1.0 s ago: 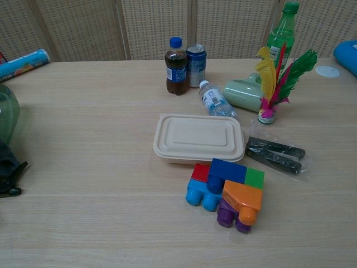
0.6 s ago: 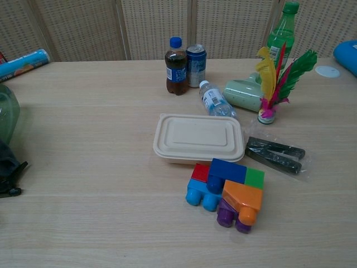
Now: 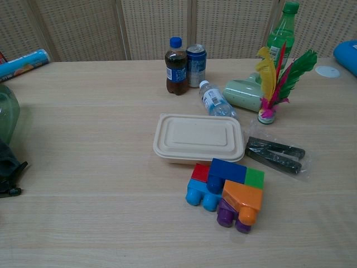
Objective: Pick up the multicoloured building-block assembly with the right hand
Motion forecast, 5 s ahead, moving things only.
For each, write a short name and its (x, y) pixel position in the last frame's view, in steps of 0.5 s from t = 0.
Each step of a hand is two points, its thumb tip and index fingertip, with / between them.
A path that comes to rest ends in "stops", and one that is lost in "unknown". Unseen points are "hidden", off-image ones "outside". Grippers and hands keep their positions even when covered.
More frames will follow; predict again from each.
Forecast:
multicoloured building-block assembly: (227, 193) (227, 193) (227, 193) (227, 193) (227, 193) (227, 193) (227, 193) (227, 193) (225, 189) (224, 183) (223, 182)
beige lidded food box: (199, 139) (199, 139) (199, 139) (199, 139) (199, 139) (199, 139) (199, 139) (199, 139) (189, 140) (186, 138) (185, 137)
right robot hand: outside (356, 215)/(305, 124) (298, 222)/(255, 138) (257, 218)/(226, 143) (258, 216)/(231, 145) (275, 212)/(251, 145) (272, 223)/(249, 155) (254, 226)/(240, 158) (240, 214)/(239, 151) (250, 215)/(241, 143) (243, 210)/(235, 156)

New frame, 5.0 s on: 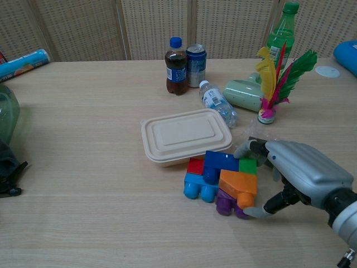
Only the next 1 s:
multicoloured building-block assembly: (223, 182) (242, 162) (278, 96)
right robot hand: (243, 210)/(235, 156) (255, 188)/(251, 143) (298, 123)/(294, 69)

